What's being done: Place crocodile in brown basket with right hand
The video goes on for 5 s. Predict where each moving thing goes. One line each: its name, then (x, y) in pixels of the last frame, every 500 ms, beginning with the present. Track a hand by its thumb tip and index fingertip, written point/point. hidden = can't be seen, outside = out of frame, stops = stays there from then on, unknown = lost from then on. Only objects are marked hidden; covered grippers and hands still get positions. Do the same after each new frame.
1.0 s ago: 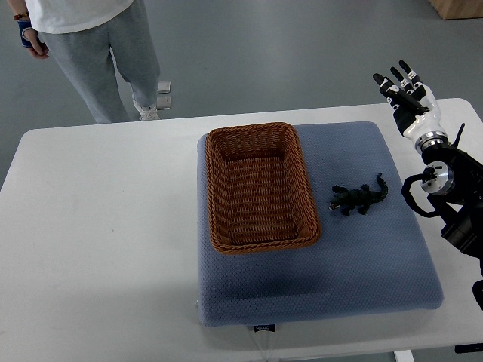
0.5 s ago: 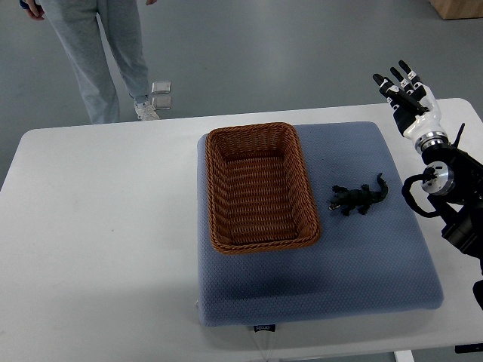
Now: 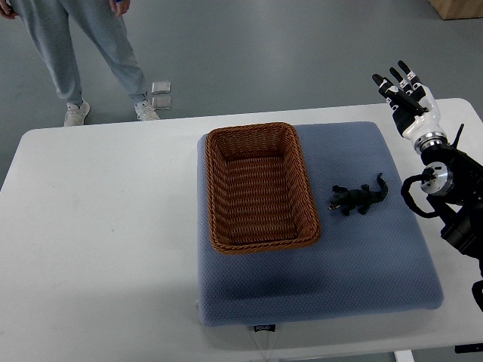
dark toy crocodile: (358, 198) (358, 198) (358, 198) (358, 198) (358, 198) (358, 197) (357, 196) (338, 183) (305, 161) (272, 139) (260, 172)
robot hand: (382, 90)/(375, 76) (383, 110)/(383, 81) (382, 141)/(377, 101) (373, 208)/(325, 169) (370, 212)/(330, 178) (373, 210)/(339, 182) (376, 208)/(345, 183) (358, 194)/(328, 171) (326, 173)/(296, 149) (294, 151)/(264, 128) (281, 180)/(250, 154)

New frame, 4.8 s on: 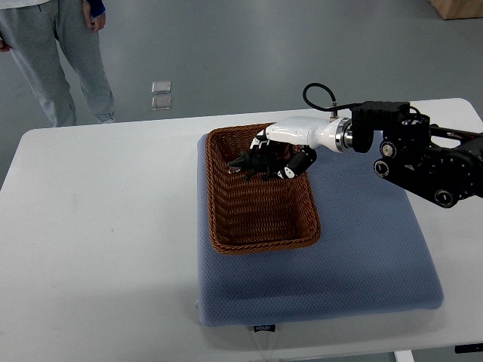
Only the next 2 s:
dark toy crocodile: (259, 162) (262, 189) stops
robot hand: (280, 174)/(251, 149) (284, 189)/(248, 162) (288, 131)/(270, 86) (329, 80)/(332, 54) (364, 79)/(366, 67)

